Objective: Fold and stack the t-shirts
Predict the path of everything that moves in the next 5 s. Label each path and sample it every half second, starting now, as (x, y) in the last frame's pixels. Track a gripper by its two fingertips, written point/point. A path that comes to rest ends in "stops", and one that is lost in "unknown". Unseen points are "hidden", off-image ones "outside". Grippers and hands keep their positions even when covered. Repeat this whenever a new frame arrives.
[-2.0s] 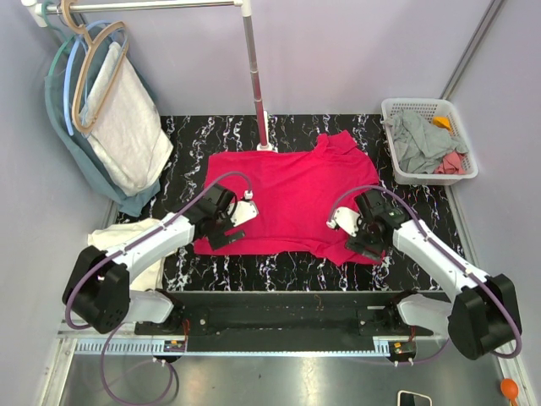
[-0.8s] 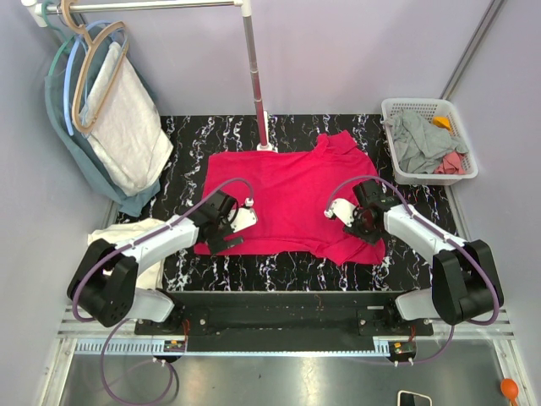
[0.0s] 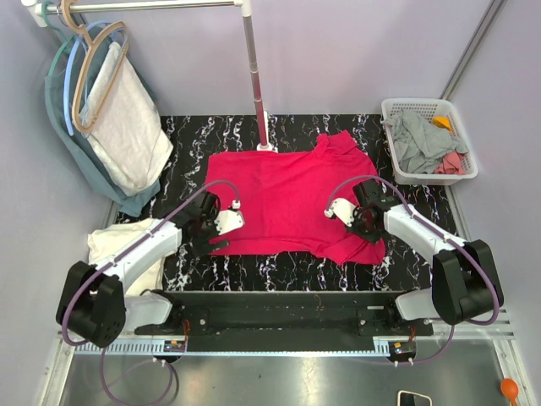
red t-shirt: (293, 202) (293, 202) (293, 202) (293, 202) (293, 198) (293, 193) (292, 191) stops
left gripper: (228, 244)/(219, 233) (223, 244)/(214, 234) (210, 242)/(208, 238) (208, 239)/(207, 237) (204, 231)/(203, 228) (202, 216)/(201, 213) (202, 208)/(201, 205) (202, 205)/(202, 203) (203, 204)/(202, 201) (205, 203)/(203, 200) (211, 200)/(207, 195)
right gripper: (374, 242)/(376, 239) (374, 242)/(376, 239) (375, 242)/(376, 239) (375, 242)/(377, 240) (380, 224)/(381, 222) (378, 203)/(380, 200) (374, 188)/(376, 186) (367, 180)/(369, 178) (360, 178)/(365, 174) (355, 185)/(365, 177) (345, 195)/(355, 186)

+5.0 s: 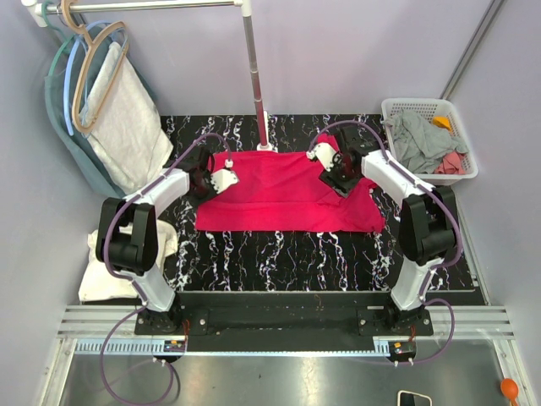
left gripper: (210, 200)/(206, 196) (220, 195)/(212, 188) (222, 194)/(213, 185) (222, 196)/(213, 187) (222, 197)/(213, 188) (221, 197)/(213, 189) (221, 197)/(213, 189) (221, 197)/(213, 189) (222, 198)/(213, 189) (223, 195)/(214, 187) (228, 197)/(218, 189)
right gripper: (345, 195)/(355, 185) (342, 199)/(353, 189) (341, 201)/(352, 192) (339, 204)/(348, 196) (338, 204)/(342, 200) (336, 196)/(339, 194) (332, 187)/(334, 185) (324, 187)/(329, 183) (319, 186)/(327, 179) (321, 185)/(330, 175) (328, 197)/(337, 187)

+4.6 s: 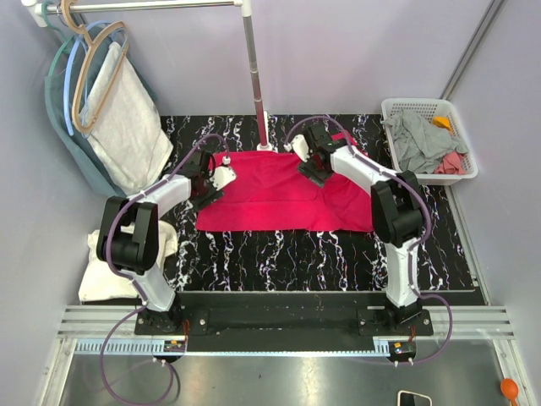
red t-shirt: (292, 189) (292, 189) (292, 189) (292, 189) (292, 192) (292, 205) (293, 220) (293, 228) (292, 234) (289, 237) (288, 238)
left gripper: (223, 195)/(214, 186) (229, 198)/(219, 190) (235, 201)/(225, 193) (237, 204)/(226, 196) (236, 212)/(226, 204) (236, 226)/(226, 217) (235, 237)/(226, 228) (233, 247)/(224, 238) (227, 260)/(220, 250) (224, 269)/(217, 258) (228, 260)/(220, 250)
right gripper: (321, 184)/(330, 175) (330, 200)/(338, 190) (338, 215)/(347, 205) (340, 219)/(348, 209) (342, 225)/(351, 215) (345, 241)/(354, 231) (349, 259)/(356, 248) (350, 266)/(357, 255) (351, 267)/(358, 256) (351, 270)/(358, 259) (352, 263)/(360, 252)

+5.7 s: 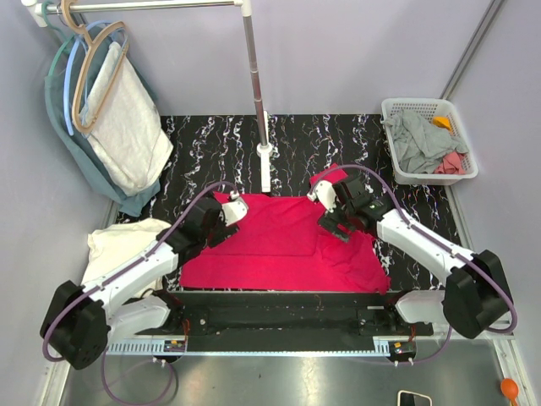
left gripper: (238, 228)/(227, 219) (231, 200)/(218, 195) (227, 197)/(213, 191) (226, 200)/(212, 194) (226, 199)/(213, 194) (221, 194)/(208, 188) (220, 195)/(208, 189) stops
right gripper: (347, 239)/(357, 229) (354, 205)/(364, 197) (353, 198)/(364, 193) (351, 195)/(362, 189) (350, 194)/(361, 188) (352, 186)/(363, 182) (345, 169)/(357, 178) (341, 168)/(355, 178) (340, 169)/(350, 176) (338, 171)/(346, 174) (336, 172)/(342, 172)

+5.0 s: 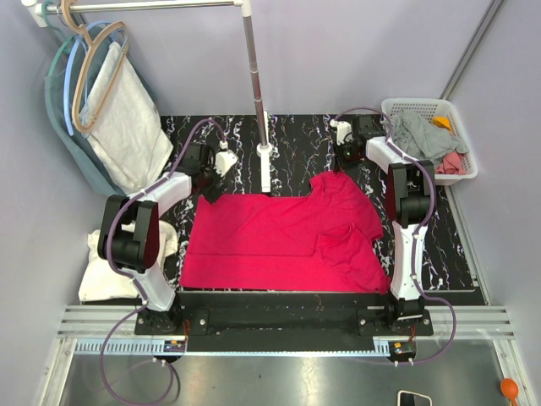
red t-shirt: (287, 239) (287, 239) (287, 240) (287, 240) (287, 240) (287, 243) (286, 246) (286, 250) (286, 253) stops
left gripper: (218, 198)/(207, 192) (216, 199)/(206, 195) (214, 200)/(206, 197) (211, 200)/(206, 197) (209, 200)/(206, 198) (208, 203)/(205, 201) (206, 207)/(203, 206) (204, 212)/(202, 211) (201, 219)/(199, 218) (200, 227)/(197, 225) (199, 234)/(196, 231)
right gripper: (336, 172)/(342, 172) (337, 175)/(341, 174) (338, 177)/(342, 177) (339, 179)/(342, 178) (341, 181)/(343, 180) (346, 188)/(348, 187) (352, 198)/(354, 197) (357, 208)/(360, 207) (359, 218)/(361, 218) (357, 227)/(360, 226) (356, 233)/(359, 232)

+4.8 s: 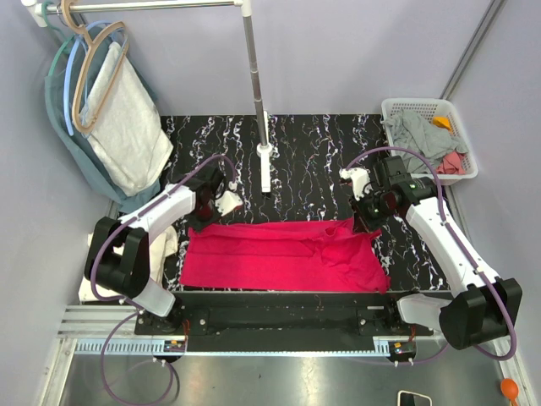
left gripper: (199, 231)/(196, 229) (200, 238)/(195, 234) (201, 248)/(194, 242) (205, 235)/(198, 229) (224, 228)/(216, 222) (236, 234)/(228, 228) (251, 242)/(243, 235) (261, 244)/(252, 237) (261, 237)/(252, 230) (261, 231)/(251, 223) (261, 230)/(252, 222)
right gripper: (357, 232)/(359, 231) (356, 235)/(358, 234) (358, 241)/(360, 239) (359, 248)/(362, 247) (359, 251)/(362, 249) (360, 253)/(362, 251) (361, 254)/(363, 253) (361, 256)/(364, 254) (364, 257)/(367, 255) (364, 259)/(371, 254) (363, 255)/(372, 248)

